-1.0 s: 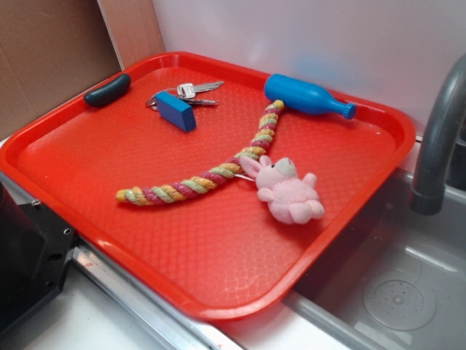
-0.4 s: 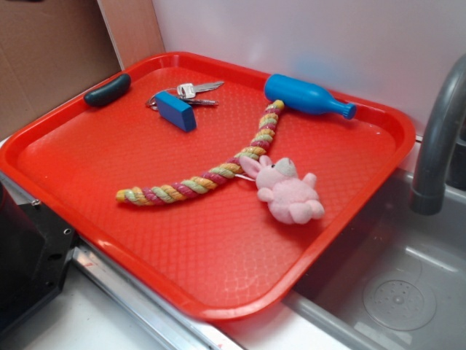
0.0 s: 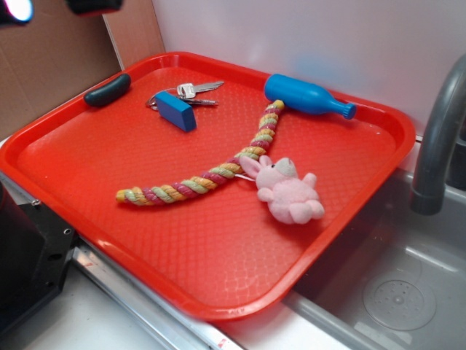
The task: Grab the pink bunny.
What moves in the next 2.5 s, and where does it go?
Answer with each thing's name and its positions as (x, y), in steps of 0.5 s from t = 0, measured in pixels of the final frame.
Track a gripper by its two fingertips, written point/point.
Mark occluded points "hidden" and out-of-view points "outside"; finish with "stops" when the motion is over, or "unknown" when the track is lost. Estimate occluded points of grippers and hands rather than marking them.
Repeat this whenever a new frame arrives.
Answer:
pink plush bunny: (285, 191) (285, 191) (288, 190) (295, 189) (304, 192) (260, 155)
robot's right gripper: (24, 21)/(97, 8) (141, 74)/(217, 39) (224, 151)/(288, 121) (266, 195)/(323, 174) (273, 196)/(315, 180) (231, 135)/(281, 133)

